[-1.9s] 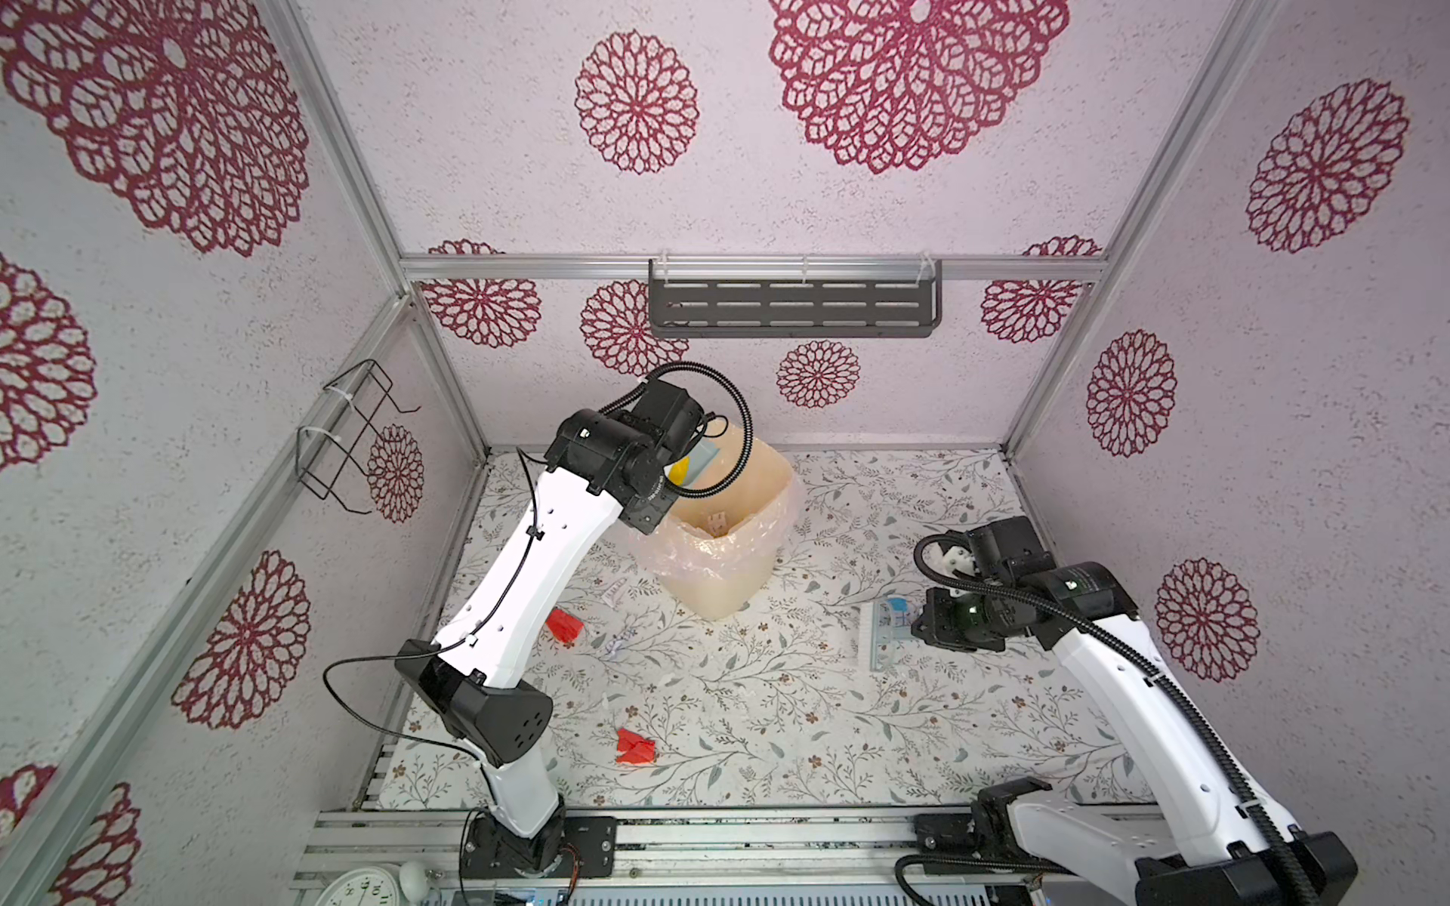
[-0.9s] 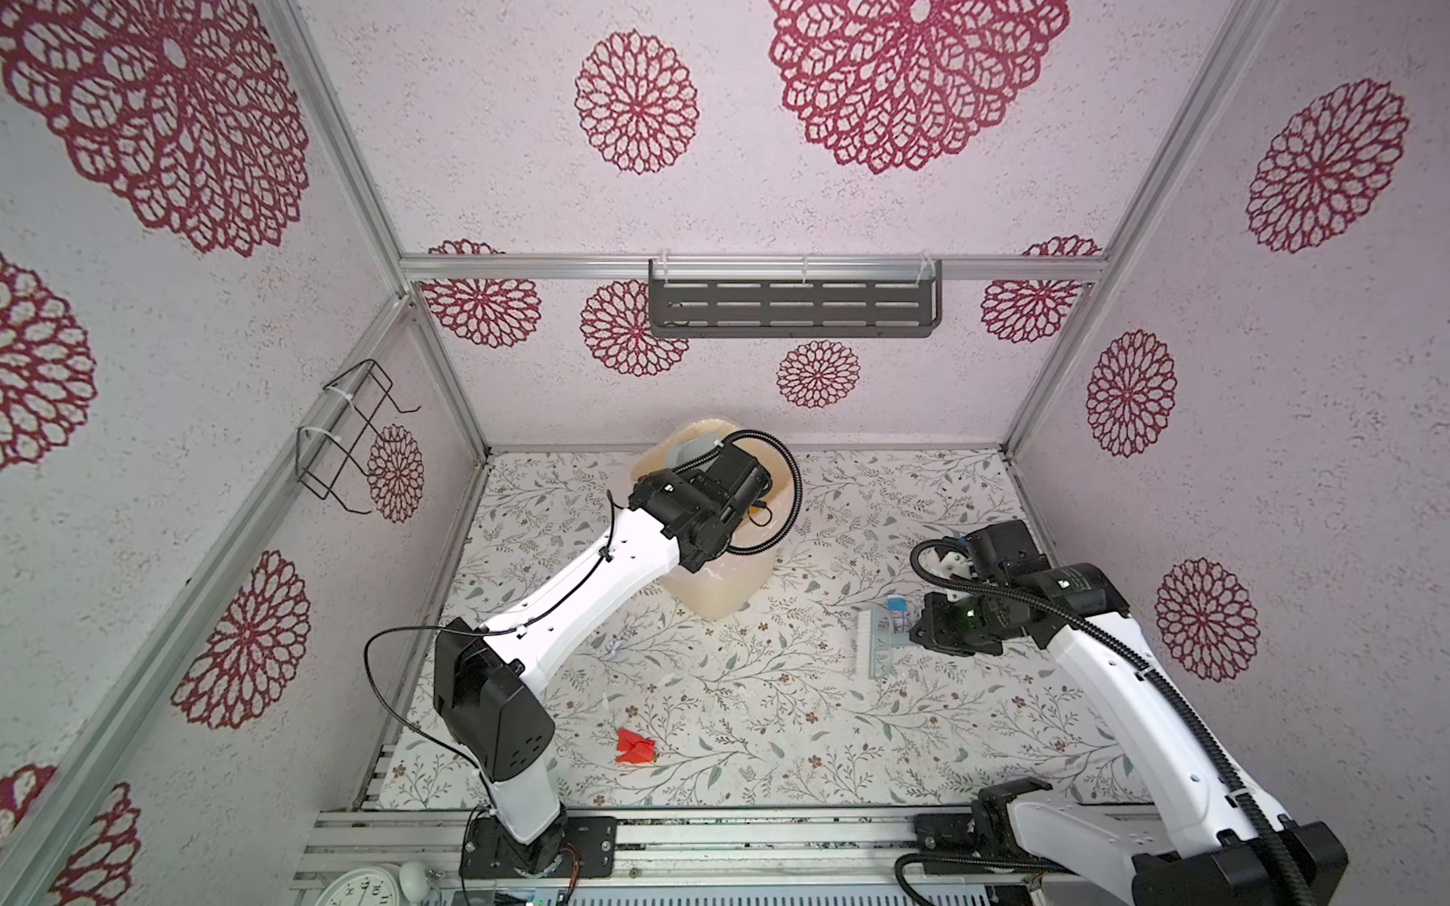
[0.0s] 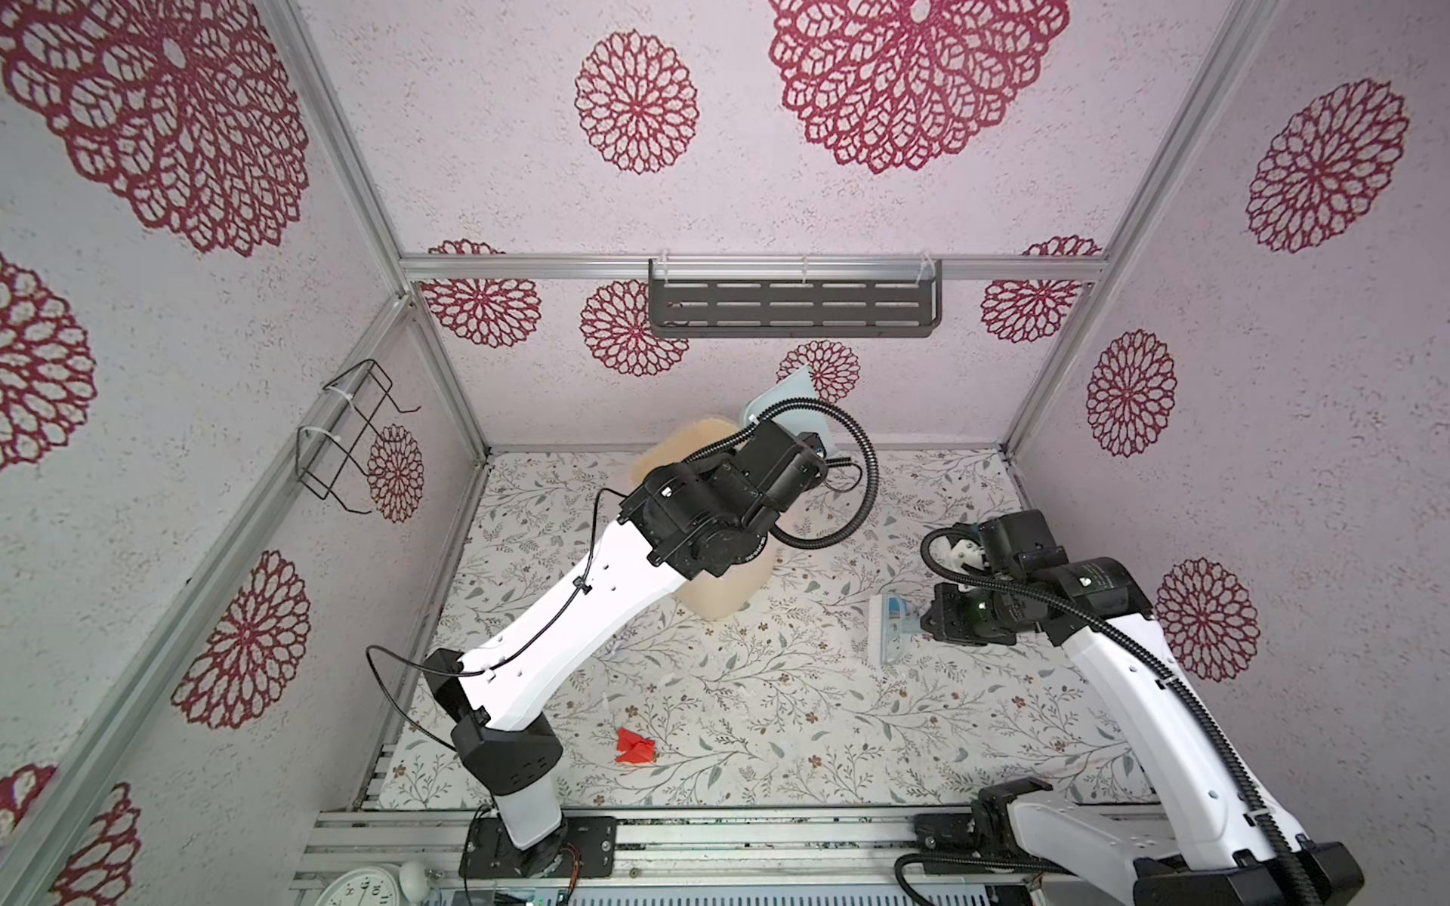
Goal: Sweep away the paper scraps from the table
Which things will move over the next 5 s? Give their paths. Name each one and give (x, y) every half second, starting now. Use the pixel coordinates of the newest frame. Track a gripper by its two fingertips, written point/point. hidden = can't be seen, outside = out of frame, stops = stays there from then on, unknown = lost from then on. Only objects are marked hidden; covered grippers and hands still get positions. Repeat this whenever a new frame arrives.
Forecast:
light blue dustpan: (784, 419) (831, 545) (838, 631) (830, 652) (827, 662) stops
light blue hand brush: (897, 627) (936, 603) (941, 580) (931, 573) (911, 593) (897, 610) (893, 618) (888, 622) (871, 626) stops
blue and white paper scrap: (897, 607) (897, 607) (897, 607) (897, 607) (892, 614) (863, 636) (850, 645) (849, 643) (846, 641) (830, 663) (831, 661)
robot's left gripper: (713, 462)/(721, 476) (781, 565)/(790, 579) (769, 647)/(778, 659) (766, 670)/(774, 682) (762, 682)/(771, 694) (758, 698)/(766, 709) stops
robot's right gripper: (923, 624)/(930, 625) (957, 602)/(964, 602) (947, 577)/(954, 577) (935, 566)/(941, 565) (918, 586)/(924, 585) (888, 612)/(894, 610) (903, 603)/(909, 601) (898, 607)/(904, 605) (882, 617)/(888, 615) (854, 635)/(860, 633) (871, 629)/(877, 627)

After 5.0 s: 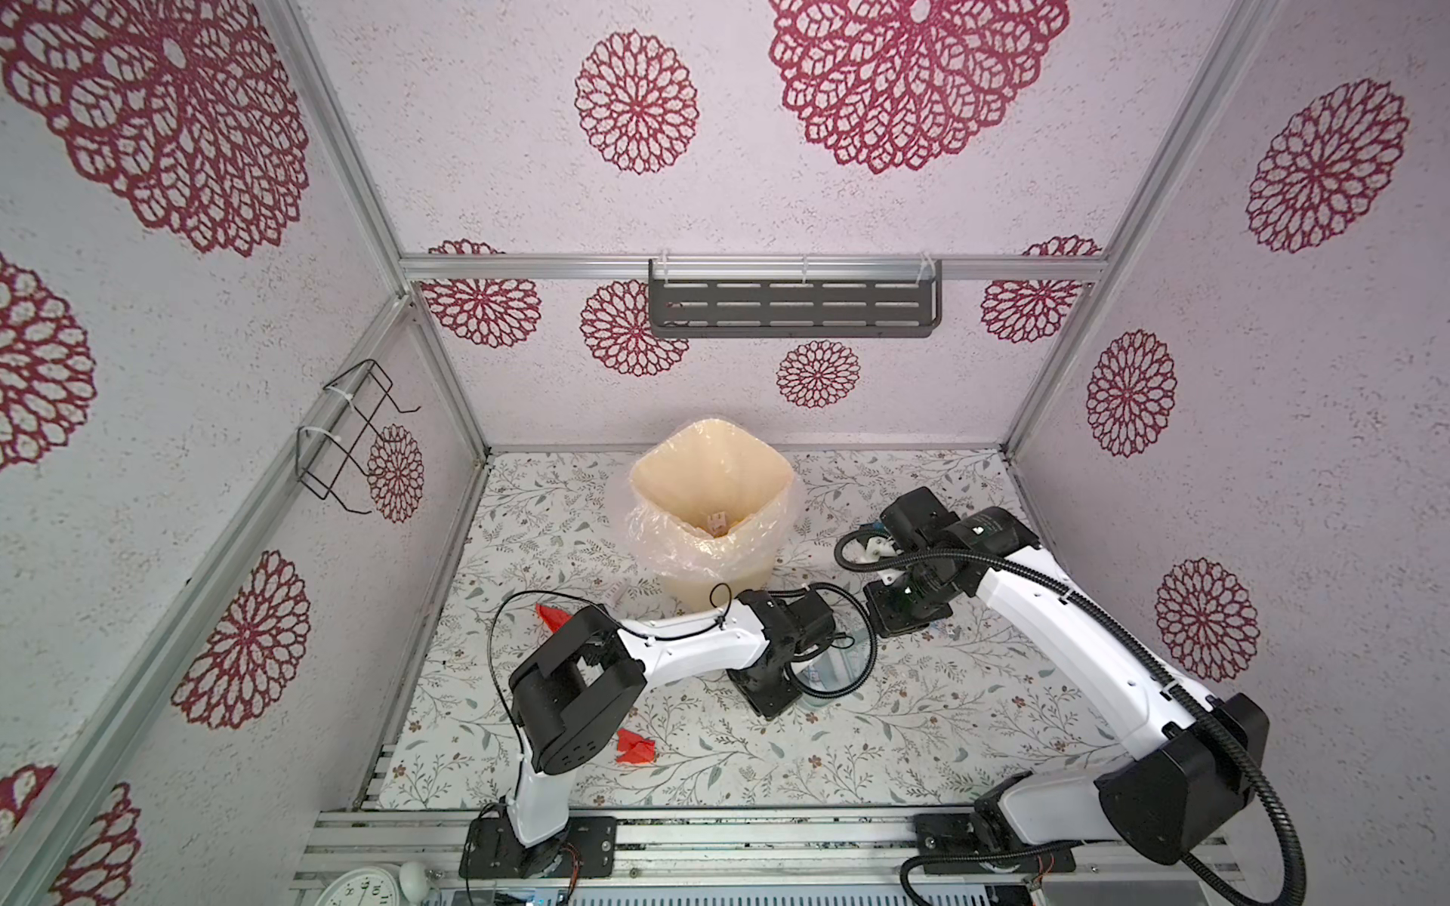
light blue dustpan: (825, 666) (822, 655) (831, 621) (785, 553) (702, 495) (659, 473) (669, 471) (693, 467) (689, 458) (689, 446) (738, 406)
light blue hand brush: (863, 632) (893, 618) stops
blue and white paper scrap: (831, 661) (829, 655) (831, 623) (784, 563) (698, 507) (650, 480) hidden hidden hidden hidden hidden
robot's left gripper: (760, 698)/(768, 709) (761, 683)/(770, 693) (766, 656)/(777, 667) (727, 614)/(740, 625) (642, 560)/(657, 566) (604, 523)/(619, 529) (603, 503)/(616, 512) (618, 480)/(627, 492) (634, 474)/(636, 488) (631, 462)/(633, 476) (667, 441)/(673, 455)
robot's right gripper: (871, 629)/(877, 627) (903, 610)/(909, 610) (908, 613)/(915, 613) (906, 612)/(912, 612) (906, 611)/(913, 611) (908, 609)/(914, 609) stops

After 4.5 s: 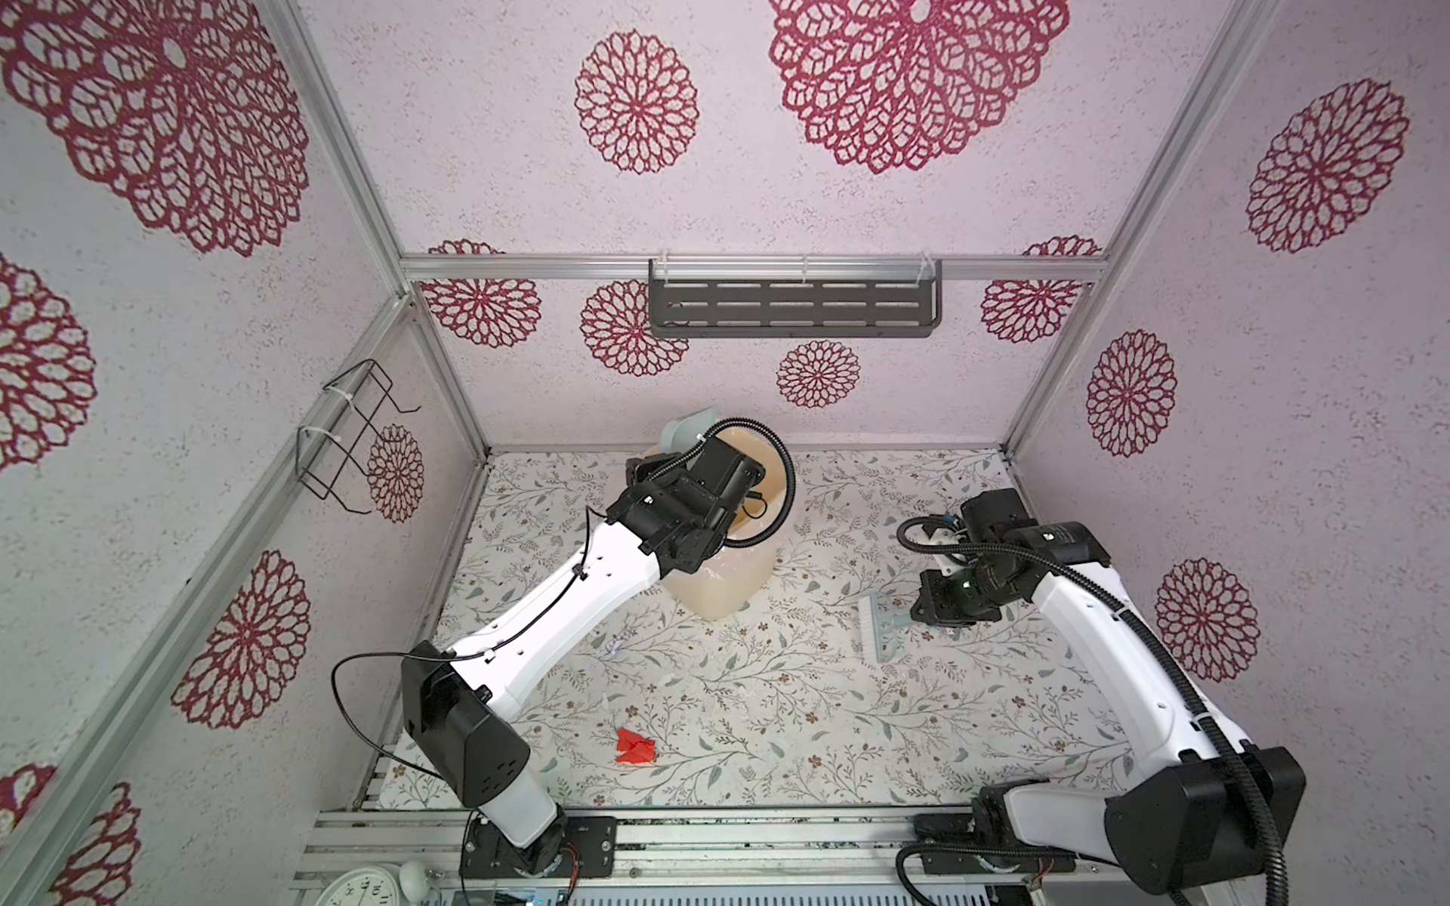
light blue dustpan: (689, 446) (739, 405) (807, 476) (850, 548) (858, 623) (854, 642) (848, 656) stops
light blue hand brush: (888, 625) (893, 616) (946, 588) (980, 578) (983, 597) (960, 604) (933, 611) (923, 612) (926, 604) (925, 604) (914, 611)
white and purple paper scrap: hidden (931, 621) (931, 621) (931, 621) (931, 621) (931, 621) (916, 625) (879, 636) stops
robot's left gripper: (631, 462)/(633, 476) (667, 441)/(673, 455) (744, 499)/(752, 513) (785, 585)/(793, 598) (797, 637)/(805, 649) (796, 660)/(804, 672) (785, 680)/(792, 692) stops
robot's right gripper: (914, 615)/(920, 616) (918, 609)/(924, 609) (967, 578)/(974, 579) (999, 572)/(1007, 572) (990, 590)/(997, 589) (967, 594)/(974, 593) (942, 601)/(949, 600) (930, 600)/(937, 598) stops

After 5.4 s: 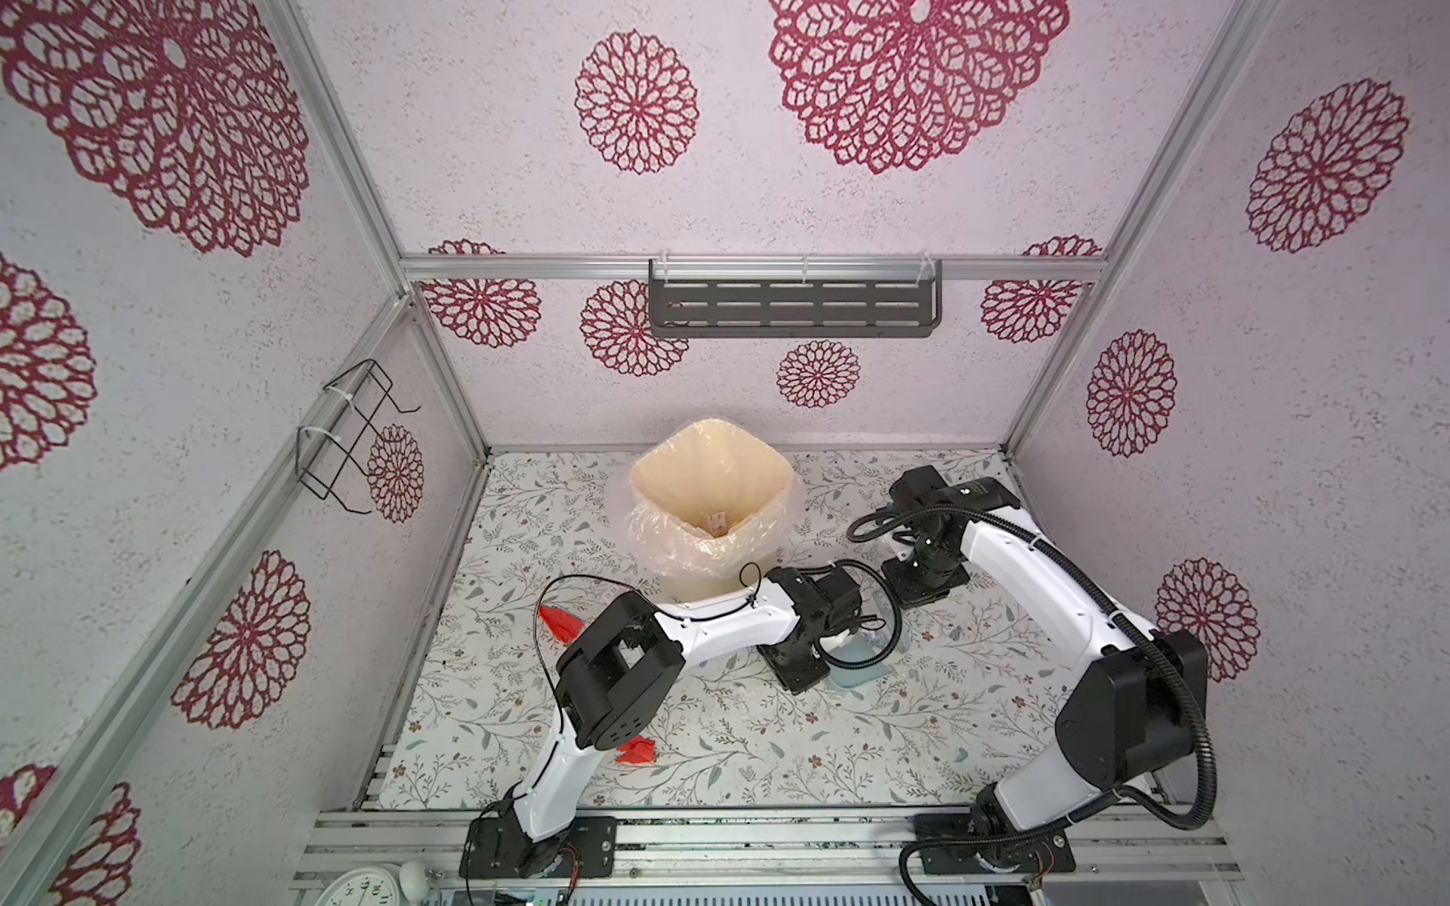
light blue dustpan: (850, 657) (843, 654) (845, 647) (847, 618) (840, 568) (778, 517) (692, 492) (669, 480) (673, 467) (684, 457) (683, 444)
light blue hand brush: (890, 616) (878, 624) (903, 617) (909, 609) (913, 598) (911, 595) (911, 593) (914, 592) (910, 594) stops
white and purple paper scrap: (868, 639) (848, 650) (853, 642) (859, 612) (857, 568) (791, 530) (699, 498) (677, 481) (677, 464) hidden hidden
robot's left gripper: (789, 675)/(797, 685) (785, 673)/(793, 684) (784, 673)/(791, 683) (788, 645)/(797, 655) (792, 605)/(802, 617) (714, 571)/(727, 581) (631, 550)/(645, 557) (610, 524)/(624, 532) (606, 497)/(618, 507) (625, 480)/(631, 493) (626, 464)/(628, 478)
robot's right gripper: (904, 602)/(910, 600) (891, 607)/(896, 605) (922, 599)/(928, 598) (936, 589)/(942, 589) (931, 586)/(938, 586) (929, 585)/(936, 585) (931, 583)/(938, 583) (933, 580)/(939, 580) (930, 581)/(936, 581) (928, 578)/(935, 579) (921, 590)/(927, 590)

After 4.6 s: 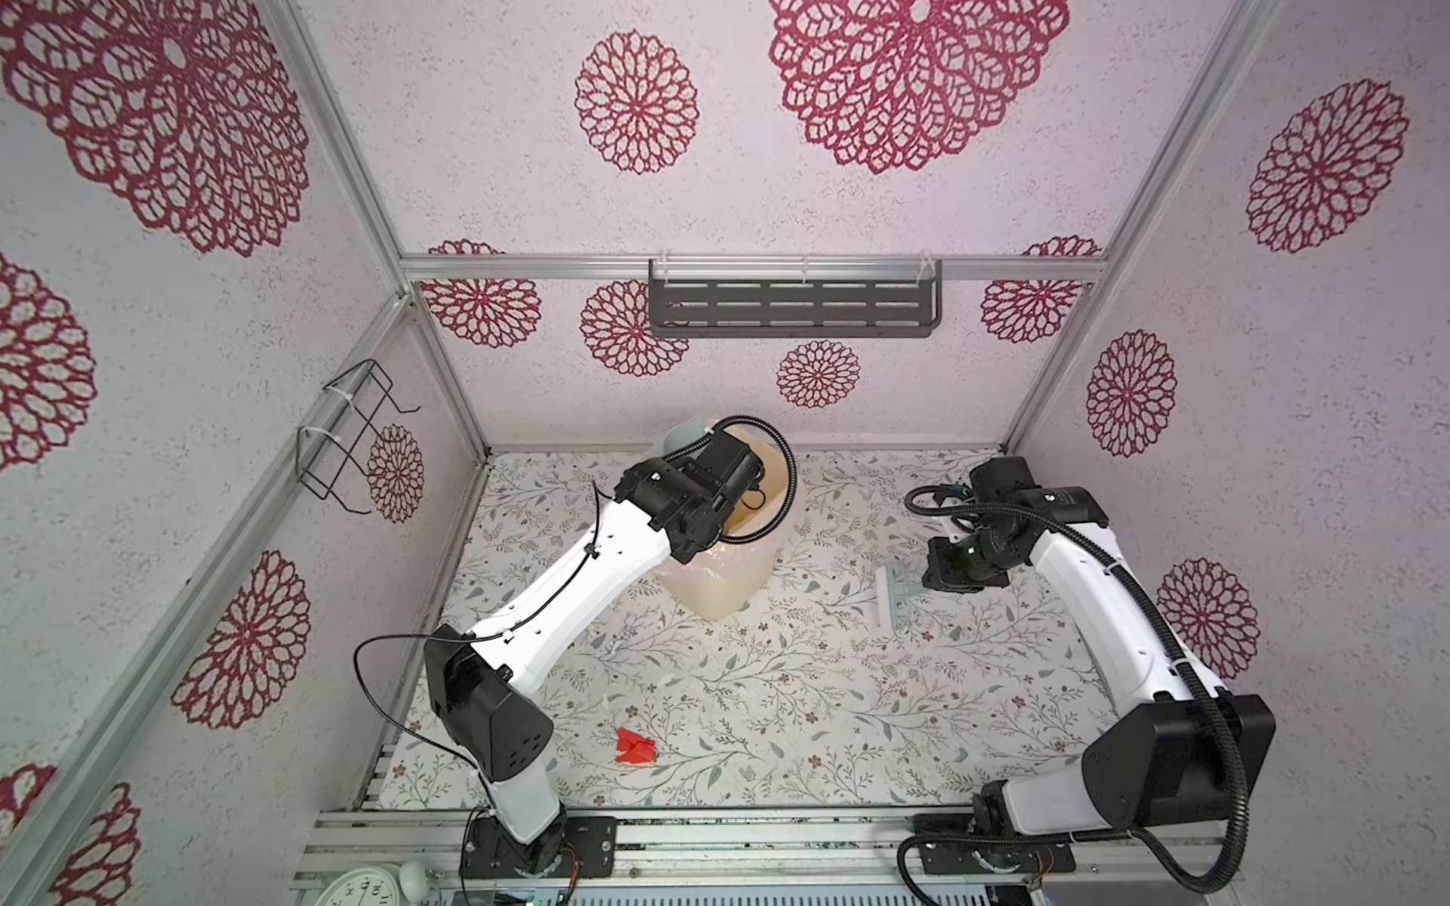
light blue dustpan: (686, 455) (682, 442) (684, 430) (671, 427) (663, 449) (649, 472) (654, 476) (672, 466) (686, 465) (715, 480) (757, 517)
light blue hand brush: (904, 596) (899, 600) (895, 598) (823, 645) (704, 709) (619, 718) (629, 723) (686, 714) (776, 678) (779, 683) (819, 679)
red paper scrap: (634, 747) (634, 747) (634, 747) (634, 747) (634, 747) (634, 747) (641, 748) (689, 742) (776, 708) (796, 705) (805, 690)
robot's left gripper: (628, 479)/(632, 492) (626, 461)/(628, 475) (627, 454)/(632, 467) (617, 477)/(629, 488) (609, 523)/(624, 532) (598, 548)/(612, 556) (603, 550)/(617, 559) (615, 538)/(630, 546) (627, 529)/(642, 537) (657, 533)/(671, 542) (696, 565)/(709, 575)
robot's right gripper: (926, 582)/(932, 582) (921, 589)/(927, 590) (919, 588)/(925, 588) (861, 633)/(866, 633) (750, 706)/(755, 705) (652, 704)/(657, 702) (654, 711)/(659, 710) (709, 704)/(714, 702) (812, 665)/(818, 665) (807, 666)/(812, 665) (841, 673)/(847, 672)

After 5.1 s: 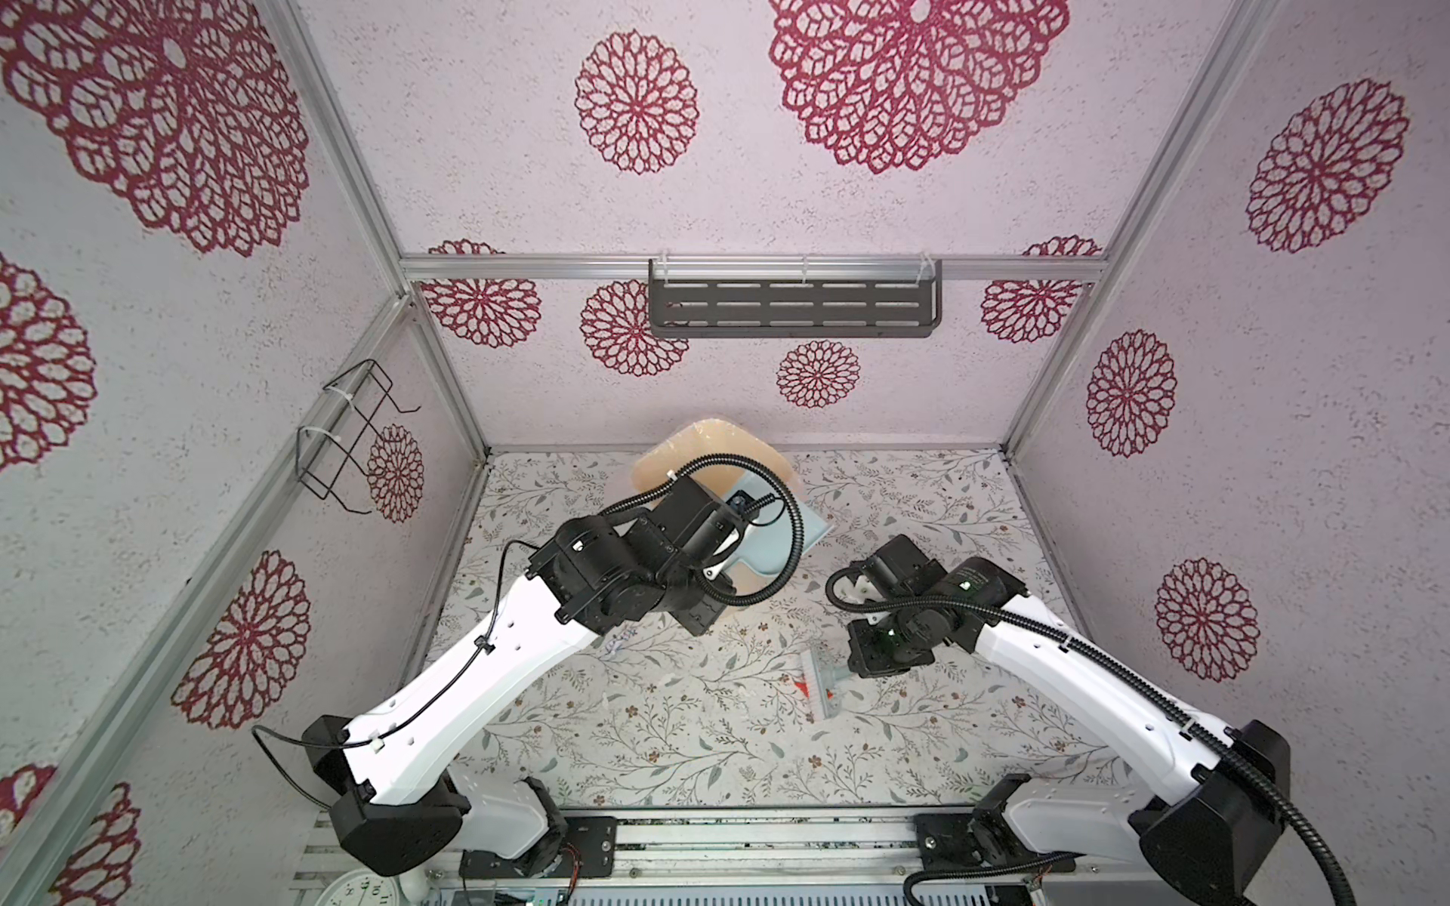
light blue dustpan: (766, 525) (788, 620) (788, 694) (787, 717) stops
light blue hand brush: (829, 677) (855, 657) (875, 650) (873, 648) (863, 644) (852, 648) (843, 650) (818, 666) (847, 657) (825, 673) (834, 666)
red paper scrap: (807, 686) (820, 682) hidden (820, 682) (820, 682) (820, 682) (820, 682) (784, 716) (786, 716) (773, 718) (764, 718)
robot's left gripper: (705, 578)/(717, 589) (731, 668)/(743, 680) (713, 726)/(723, 738) (716, 746)/(725, 759) (725, 743)/(734, 755) stops
robot's right gripper: (851, 667)/(857, 666) (879, 635)/(885, 634) (897, 640)/(904, 640) (894, 638)/(901, 637) (876, 635)/(882, 633) (868, 639)/(875, 637) (851, 643)/(857, 641) (820, 663)/(826, 661) (847, 641)/(853, 640) (826, 655)/(832, 654) (832, 657)/(838, 656)

